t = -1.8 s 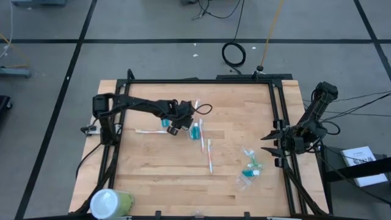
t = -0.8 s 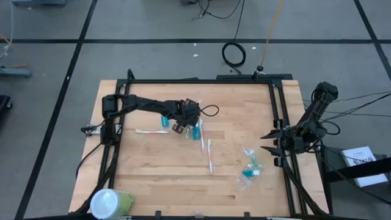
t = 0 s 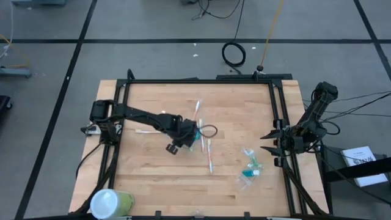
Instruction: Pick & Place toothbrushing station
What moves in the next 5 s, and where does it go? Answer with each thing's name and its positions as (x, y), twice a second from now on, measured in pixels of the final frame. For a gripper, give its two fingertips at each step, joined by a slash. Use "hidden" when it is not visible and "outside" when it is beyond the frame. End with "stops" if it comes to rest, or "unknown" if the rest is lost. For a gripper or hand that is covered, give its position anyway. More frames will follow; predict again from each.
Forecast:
plastic-wrapped floss pick: (189, 143) (188, 143) (183, 141) (177, 139) (194, 132) (215, 125) (218, 124) (218, 124) (219, 124) (237, 124) (253, 134)
robot's left gripper: (187, 139)/(184, 143) (189, 137)/(186, 141) (186, 141)/(183, 144) (184, 145)/(184, 145) (201, 131)/(201, 131) (216, 125)/(216, 125) (218, 125)/(218, 125) (218, 125)/(218, 125) (218, 125)/(218, 125) (216, 124)/(215, 133) (209, 117)/(210, 127)
robot's right gripper: (261, 147)/(261, 139) (261, 147)/(261, 139) (261, 146)/(261, 139) (261, 146)/(261, 139) (256, 142)/(257, 135) (239, 130)/(242, 118) (222, 132)/(222, 121) (214, 130)/(214, 121) (215, 125)/(215, 124) (231, 123)/(231, 123) (256, 140)/(255, 139)

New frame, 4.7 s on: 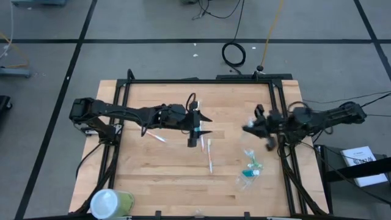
plastic-wrapped floss pick: (247, 125) (257, 140) (256, 156) (255, 158) (253, 161) stops
robot's left gripper: (212, 121)/(212, 131) (209, 116)/(210, 126) (209, 116)/(210, 126) (209, 116)/(210, 125) (209, 116)/(210, 125) (209, 116)/(210, 125) (209, 116)/(210, 125) (192, 108)/(196, 116) (166, 117)/(173, 120) (162, 118)/(170, 120) (159, 121)/(169, 123)
robot's right gripper: (245, 129)/(245, 129) (255, 144)/(254, 143) (255, 160)/(254, 160) (253, 165)/(253, 164) (253, 165)/(252, 165) (255, 167)/(251, 162) (263, 167)/(255, 159) (266, 143)/(263, 131) (258, 114)/(264, 103) (257, 117)/(262, 106) (257, 117)/(262, 106)

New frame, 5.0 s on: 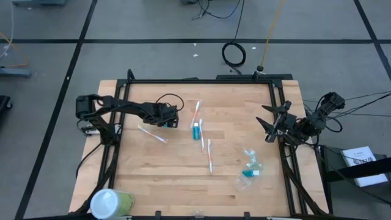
small teal mouthwash bottle: (164, 119) (164, 119) hidden (208, 112) (210, 113) (213, 114) (214, 114) (223, 122) (238, 135) (245, 148) (247, 161)
robot's left gripper: (159, 121)/(169, 123) (162, 121)/(168, 122) (174, 113)/(178, 116) (204, 110)/(206, 118) (211, 108)/(214, 116) (213, 109)/(215, 117) (213, 109)/(215, 117) (213, 114)/(215, 122) (209, 120)/(211, 130) (207, 114)/(210, 124) (206, 115)/(210, 124)
robot's right gripper: (257, 117)/(262, 106) (255, 118)/(260, 108) (254, 119)/(259, 109) (247, 122)/(252, 112) (224, 126)/(229, 115) (214, 117)/(219, 108) (214, 114)/(216, 110) (217, 113)/(219, 109) (237, 127)/(237, 122) (258, 173)/(255, 169) (253, 177)/(252, 172)

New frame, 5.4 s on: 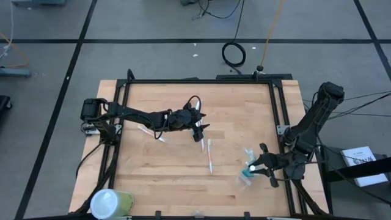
plastic-wrapped floss pick: (254, 163) (253, 162) (252, 162) (252, 162) (252, 162) (249, 161) (247, 160) (244, 159) stops
small teal mouthwash bottle: (250, 173) (251, 172) (251, 171) (252, 171) (252, 171) (250, 169) (248, 167) (246, 164) stops
wrapped green floss picks: (252, 158) (251, 156) (251, 156) (251, 156) (251, 156) (248, 155) (244, 154) (241, 153) stops
robot's right gripper: (250, 171)/(249, 167) (247, 173)/(246, 169) (247, 175)/(245, 169) (249, 180)/(246, 173) (260, 177)/(260, 176) (259, 175)/(259, 175) (253, 167)/(253, 167) (246, 165)/(246, 165) (251, 162)/(251, 162) (253, 163)/(253, 163) (247, 164)/(247, 164)

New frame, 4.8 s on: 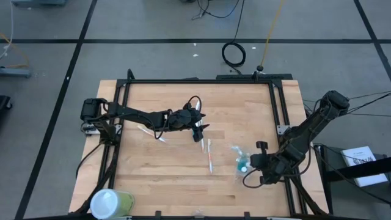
small teal mouthwash bottle: (196, 131) (196, 131) (196, 131) (196, 131) (197, 130) (198, 129) (203, 127) (209, 124) (212, 124) (214, 126) (215, 127)
robot's left gripper: (206, 115)/(209, 125) (206, 115)/(209, 125) (203, 116)/(207, 124) (194, 125)/(200, 131) (191, 132)/(198, 137) (189, 131)/(195, 136) (191, 132)/(193, 136) (200, 122)/(202, 126) (214, 123)/(215, 128) stops
robot's right gripper: (251, 165)/(251, 165) (243, 161)/(243, 161) (237, 163)/(237, 163) (240, 153)/(240, 153) (240, 156)/(239, 146) (240, 156)/(239, 145) (240, 156)/(239, 145) (237, 146)/(238, 135) (226, 137)/(228, 125) (216, 132)/(219, 121) (219, 129)/(220, 124)

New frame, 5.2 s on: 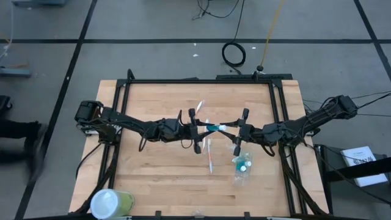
small teal mouthwash bottle: (216, 128) (219, 125) (227, 129) (248, 164) (248, 166) (246, 167) (245, 167) (246, 170) stops
robot's left gripper: (215, 125)/(216, 130) (215, 127)/(216, 132) (212, 127)/(214, 140) (209, 126)/(211, 139) (209, 126)/(212, 138) (209, 126)/(212, 138) (209, 127)/(212, 138) (209, 127)/(212, 138) (209, 127)/(211, 138) (198, 121)/(203, 131) (146, 124)/(155, 129)
robot's right gripper: (219, 129)/(220, 124) (219, 129)/(220, 124) (230, 130)/(231, 125) (251, 162)/(250, 158) (250, 170)/(249, 166) (246, 169)/(246, 164) (244, 171)/(244, 167) (244, 176)/(242, 169) (249, 177)/(246, 169) (244, 152)/(244, 144) (242, 149)/(242, 141)

